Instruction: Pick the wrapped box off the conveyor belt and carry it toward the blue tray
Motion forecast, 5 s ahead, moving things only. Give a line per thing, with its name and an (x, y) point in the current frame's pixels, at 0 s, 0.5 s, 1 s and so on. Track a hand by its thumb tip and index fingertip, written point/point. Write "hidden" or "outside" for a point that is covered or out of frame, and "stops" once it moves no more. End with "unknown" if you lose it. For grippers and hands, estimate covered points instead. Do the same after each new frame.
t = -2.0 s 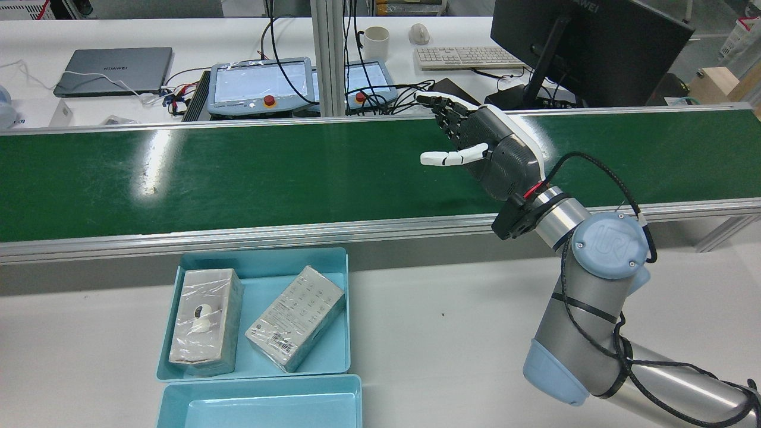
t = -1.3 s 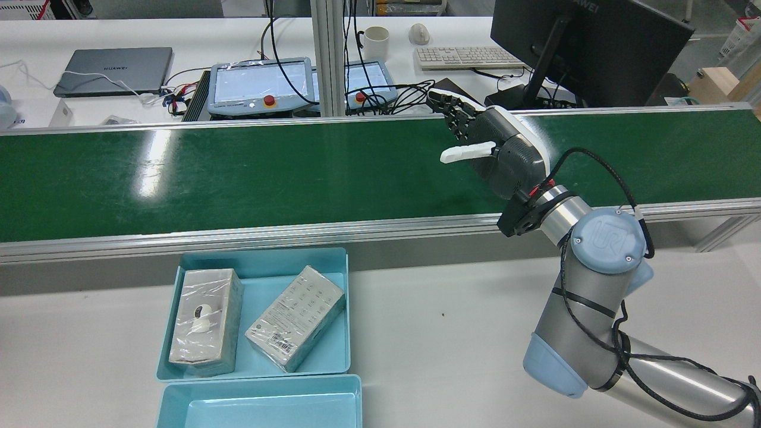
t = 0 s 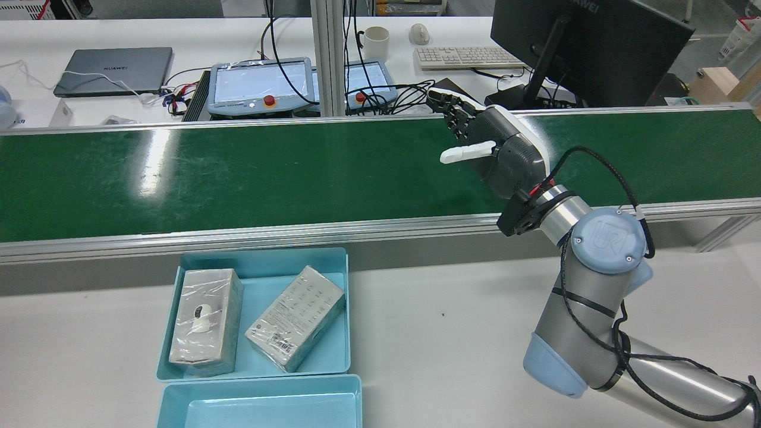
tall plastic-wrapped white box: hidden hidden hidden (5, 185) (11, 181) (20, 174) (29, 166) (46, 164) (65, 163) (85, 161) (109, 160)

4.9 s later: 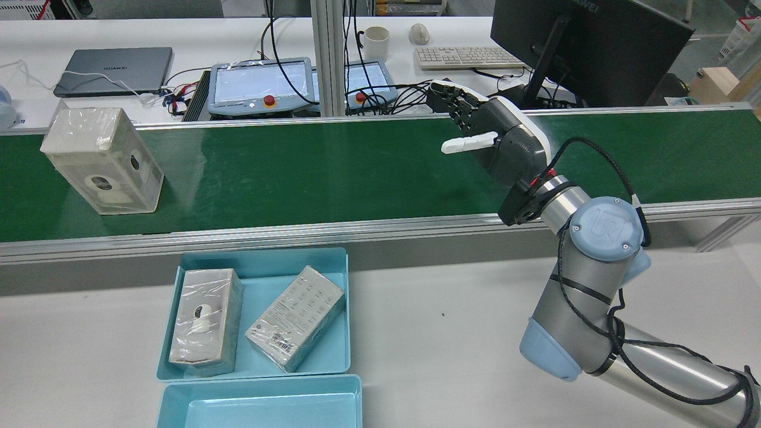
tall plastic-wrapped white box: (102, 160) (127, 159) (154, 158) (178, 157) (203, 156) (226, 155) (250, 154) (273, 153) (295, 152) (319, 151) (343, 150)
five-fingered robot hand: (442, 147)/(428, 83) (442, 147)/(428, 83) (442, 147)/(428, 83) (442, 148)/(427, 84) (441, 149)/(427, 84) (439, 152)/(425, 88) (436, 156)/(424, 93) (433, 160)/(422, 97) (431, 163)/(421, 101) stops

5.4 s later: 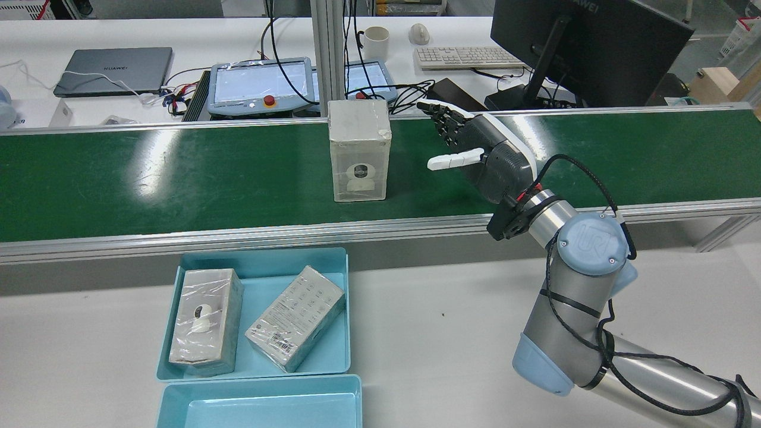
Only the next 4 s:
tall plastic-wrapped white box: (360, 150) (383, 149) (405, 147) (427, 146) (421, 150) (377, 150) (292, 197) (241, 224) (224, 218)
five-fingered robot hand: (428, 164)/(417, 102) (427, 165)/(417, 103) (426, 166)/(416, 105) (424, 168)/(415, 106) (411, 175)/(410, 110) (377, 175)/(369, 95) (294, 224)/(277, 136) (240, 248)/(217, 163) (218, 239)/(188, 158)

